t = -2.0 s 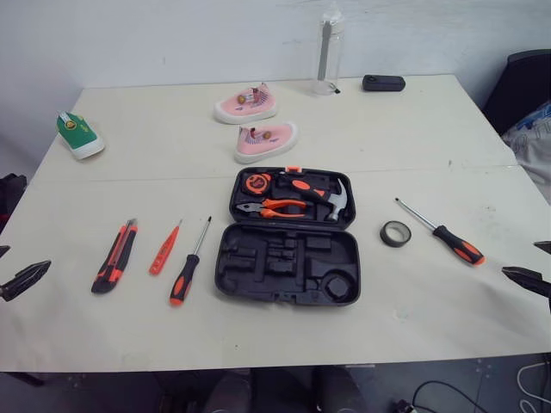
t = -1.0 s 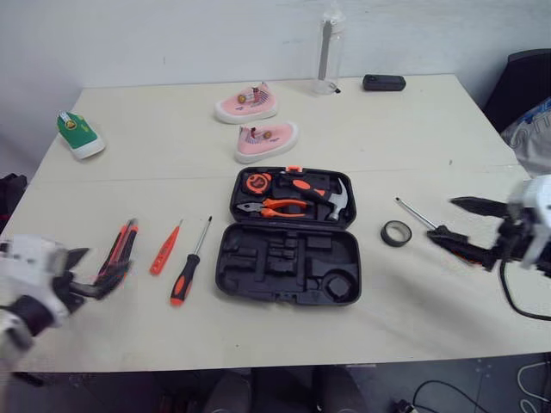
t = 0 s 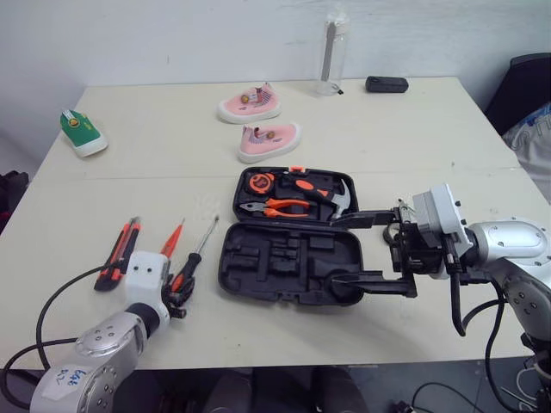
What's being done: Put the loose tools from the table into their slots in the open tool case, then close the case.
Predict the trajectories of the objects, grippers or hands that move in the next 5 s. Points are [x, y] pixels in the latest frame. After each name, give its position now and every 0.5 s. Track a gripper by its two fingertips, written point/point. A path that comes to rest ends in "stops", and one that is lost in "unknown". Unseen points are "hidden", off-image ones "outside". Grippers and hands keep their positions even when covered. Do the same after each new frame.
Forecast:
black and orange screwdriver: [191, 258] [191, 237] [244, 209] [275, 222] [280, 229] [281, 229] stops
left gripper: [174, 277]/[191, 280] [167, 247]/[185, 260] [212, 205]/[220, 226] [247, 213]/[246, 230] [251, 219]/[250, 235] [255, 211]/[255, 231] [259, 204]/[261, 227] [264, 211]/[266, 226] [269, 221]/[269, 226] [272, 220]/[271, 226] [278, 222]/[276, 227]
right gripper: [329, 224]/[330, 280] [327, 218]/[328, 273] [332, 221]/[331, 272] [338, 221]/[333, 269] [340, 223]/[334, 270] [347, 222]/[338, 267] [354, 221]/[343, 263] [356, 220]/[344, 261] [357, 221]/[344, 260] [360, 224]/[347, 261] [362, 224]/[348, 260]

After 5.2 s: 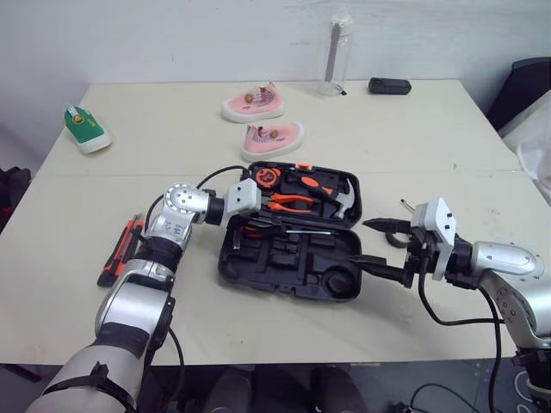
black and orange screwdriver: [284, 231] [287, 232] [281, 232] [274, 232] [284, 232] [276, 233] [275, 233] [273, 232] stops
black and orange screwdriver: [447, 236] [448, 237] [441, 233] [433, 228] [444, 234] [437, 229] [388, 232] [340, 235] [299, 238] [288, 241] [287, 242]
orange voltage tester pen: hidden hidden hidden [158, 251] [170, 246] [162, 253] [160, 253] [158, 253] [155, 253] stops
black and orange utility knife: [122, 251] [124, 250] hidden hidden [120, 254] [110, 262] [108, 263] [106, 264] [104, 264] stops
black tape roll: [399, 235] [401, 236] [394, 233] [387, 228] [399, 233] [391, 230] hidden hidden hidden hidden hidden
black plastic tool case: [294, 231] [296, 231] [290, 231] [282, 230] [293, 231] [285, 231] [283, 231] [282, 230] [280, 230] stops
left gripper: [281, 223]/[279, 228] [284, 225]/[282, 230] [261, 219]/[263, 232] [190, 219]/[200, 241] [0, 274]/[24, 286] [147, 220]/[170, 258] [172, 218]/[185, 261] [196, 216]/[200, 264] [218, 216]/[214, 268] [228, 223]/[223, 274] [232, 220]/[228, 272]
right gripper: [362, 223]/[349, 259] [362, 223]/[348, 260] [373, 221]/[357, 256] [412, 222]/[392, 254] [530, 249]/[498, 268] [482, 225]/[454, 248] [428, 228]/[409, 250] [373, 231]/[363, 253] [326, 235]/[324, 254] [313, 238]/[312, 253] [306, 237]/[304, 250]

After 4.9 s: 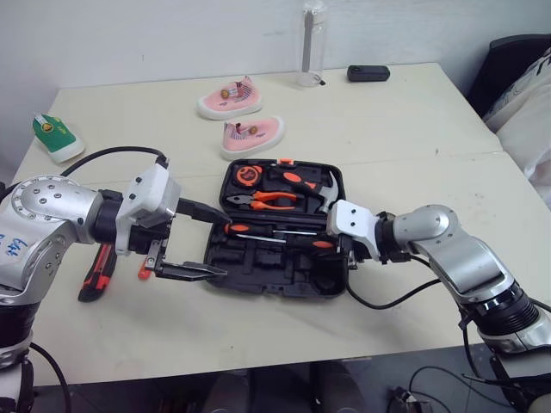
orange voltage tester pen: [153, 253] [150, 254] [150, 255] [151, 255] [149, 257] [153, 256] [157, 255] [154, 257] [152, 256] [165, 252] [222, 245]
left gripper: [232, 221]/[227, 274] [235, 216]/[232, 268] [235, 217]/[233, 268] [234, 219]/[233, 269] [156, 237]/[177, 270] [41, 298]/[72, 313] [59, 294]/[96, 301] [116, 269]/[152, 274] [133, 265]/[157, 269] [154, 256]/[166, 261] [210, 239]/[212, 254]
right gripper: [313, 238]/[312, 253] [275, 230]/[274, 239] [271, 232]/[271, 239] [276, 238]/[275, 244] [330, 219]/[326, 239] [410, 201]/[397, 230] [371, 204]/[369, 249] [318, 207]/[328, 265] [314, 206]/[324, 265] [316, 210]/[324, 267] [323, 227]/[327, 277]

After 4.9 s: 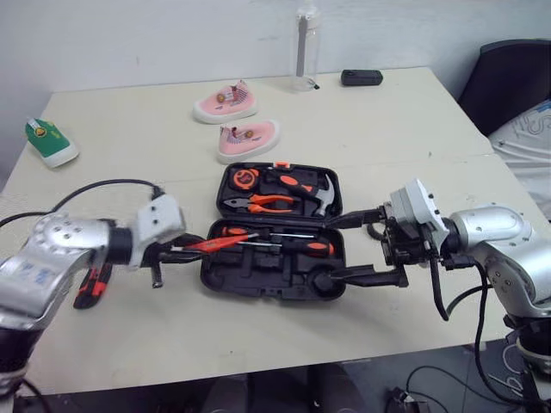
orange voltage tester pen: [217, 244] [242, 249] [244, 249] [245, 249] [244, 250] [246, 252] [246, 252] [246, 253] [244, 253] stops
left gripper: [205, 239]/[208, 254] [231, 239]/[227, 253] [233, 239]/[229, 253] [234, 238]/[230, 253] [232, 237]/[231, 256] [237, 232]/[234, 251] [249, 243]/[248, 252] [255, 246]/[254, 251] [255, 245]/[254, 250] [251, 246]/[249, 252] [242, 247]/[241, 253]
right gripper: [323, 225]/[327, 275] [323, 235]/[325, 285] [323, 232]/[324, 281] [324, 230]/[323, 279] [324, 230]/[323, 279] [325, 226]/[322, 275] [323, 223]/[320, 271] [321, 222]/[319, 270] [321, 222]/[319, 270] [321, 222]/[319, 270] [319, 218]/[315, 265]

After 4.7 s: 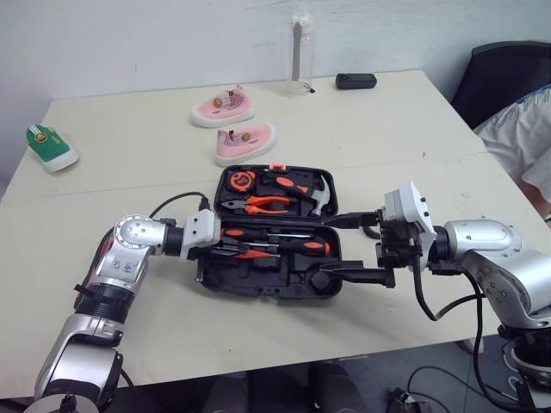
black and orange utility knife: [96, 270] hidden hidden hidden [87, 274] [80, 274] [121, 209] [173, 237] [225, 265] [249, 277] [252, 278]
left gripper: [249, 247]/[247, 253] [238, 247]/[237, 253] [185, 262]/[197, 267] [104, 287]/[137, 289] [43, 305]/[89, 306] [62, 299]/[89, 298] [95, 230]/[121, 242] [145, 244]/[161, 259] [195, 258]/[202, 276] [224, 259]/[222, 282] [237, 250]/[229, 279]
right gripper: [321, 222]/[319, 269] [317, 215]/[313, 262] [306, 208]/[304, 256] [289, 201]/[293, 252] [277, 195]/[285, 249] [283, 196]/[291, 250] [304, 206]/[309, 256] [319, 218]/[320, 266] [333, 229]/[331, 276] [339, 231]/[335, 279] [338, 228]/[334, 276]

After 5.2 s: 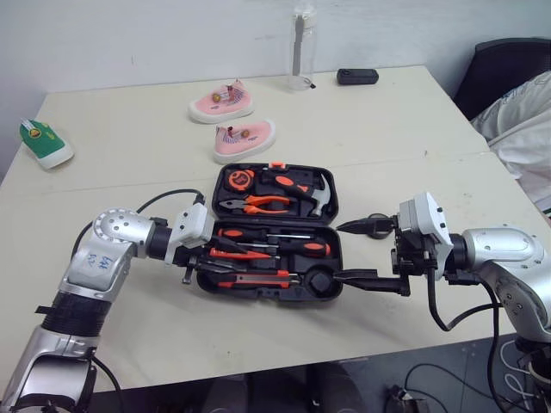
black tape roll: [378, 226] [380, 226] [375, 225] [377, 226] [380, 227] [373, 225] [376, 224] [374, 224] [359, 222] [328, 248] [315, 270]
left gripper: [246, 251]/[243, 271] [256, 266]/[254, 270] [252, 269]/[251, 274] [248, 228]/[248, 256] [244, 187]/[244, 238] [269, 202]/[269, 255] [283, 206]/[280, 260] [286, 204]/[284, 259] [279, 211]/[277, 266] [272, 232]/[267, 285] [273, 242]/[268, 295]
right gripper: [336, 228]/[331, 275] [332, 224]/[328, 271] [332, 223]/[328, 269] [403, 230]/[387, 265] [474, 237]/[445, 262] [412, 197]/[405, 237] [372, 210]/[376, 238] [373, 214]/[376, 241] [360, 222]/[363, 239] [331, 248]/[333, 262] [318, 267]/[320, 282]

